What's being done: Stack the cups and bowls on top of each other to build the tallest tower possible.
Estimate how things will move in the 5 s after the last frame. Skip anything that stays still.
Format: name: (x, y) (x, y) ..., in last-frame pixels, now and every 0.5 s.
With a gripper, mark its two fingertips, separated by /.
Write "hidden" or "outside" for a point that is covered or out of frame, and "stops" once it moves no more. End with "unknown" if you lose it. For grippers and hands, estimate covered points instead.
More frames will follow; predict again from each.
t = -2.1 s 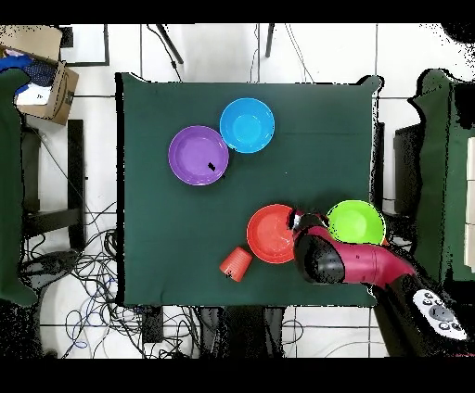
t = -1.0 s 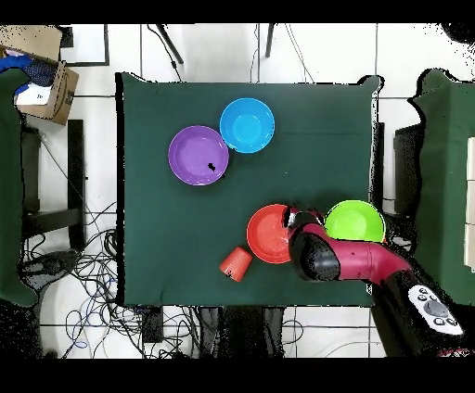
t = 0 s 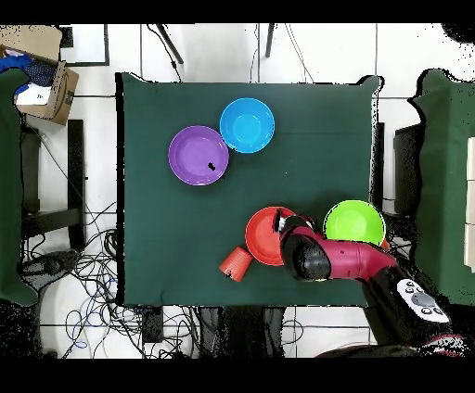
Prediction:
red bowl: (275, 236) (272, 240) (270, 242) (267, 244) (263, 247) (257, 243) (259, 237) (264, 229) (280, 215) (282, 207) (287, 218)
red cup: (236, 264) (232, 263) (230, 262) (227, 263) (222, 265) (219, 267) (219, 269) (221, 270) (223, 274) stops
gripper: (281, 209)/(294, 211) (282, 219)/(295, 221) (281, 221)/(294, 223) (278, 224)/(291, 226) (275, 229)/(284, 230) (275, 232)/(279, 233) (275, 230)/(278, 230) (288, 226)/(288, 226) (308, 214)/(308, 214) (313, 205)/(313, 205) (318, 216)/(318, 216)

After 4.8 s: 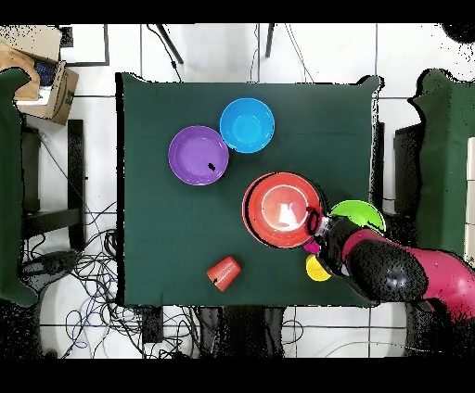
red bowl: (282, 210) (295, 231) (307, 248) (315, 262) (323, 275) (330, 289) (343, 294) (357, 287) (359, 283) (365, 273) (365, 261)
gripper: (313, 208)/(313, 208) (327, 228)/(327, 228) (339, 248)/(339, 248) (345, 259)/(345, 259) (350, 269)/(350, 269) (356, 281)/(356, 281) (370, 288)/(370, 288) (383, 282)/(383, 282) (385, 278)/(385, 278) (395, 269)/(395, 269) (396, 255)/(396, 255)

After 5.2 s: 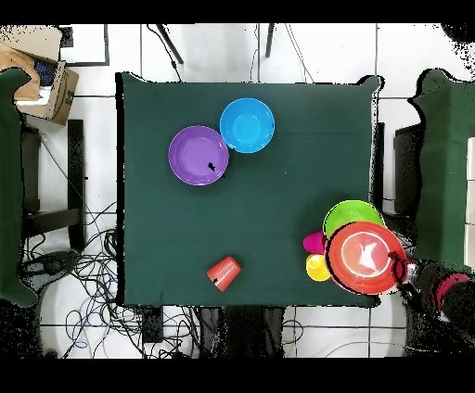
red bowl: (364, 257) (361, 256) (359, 257) (356, 254) (360, 252) (362, 249) (362, 245) (365, 244) (365, 242) (357, 235) (356, 234)
gripper: (394, 253)/(394, 253) (389, 251)/(389, 251) (386, 252)/(386, 252) (382, 249)/(382, 249) (387, 248)/(387, 248) (388, 244)/(388, 244) (389, 241)/(389, 241) (393, 241)/(393, 241) (391, 240)/(394, 240) (382, 237)/(396, 239) (382, 237)/(396, 239)

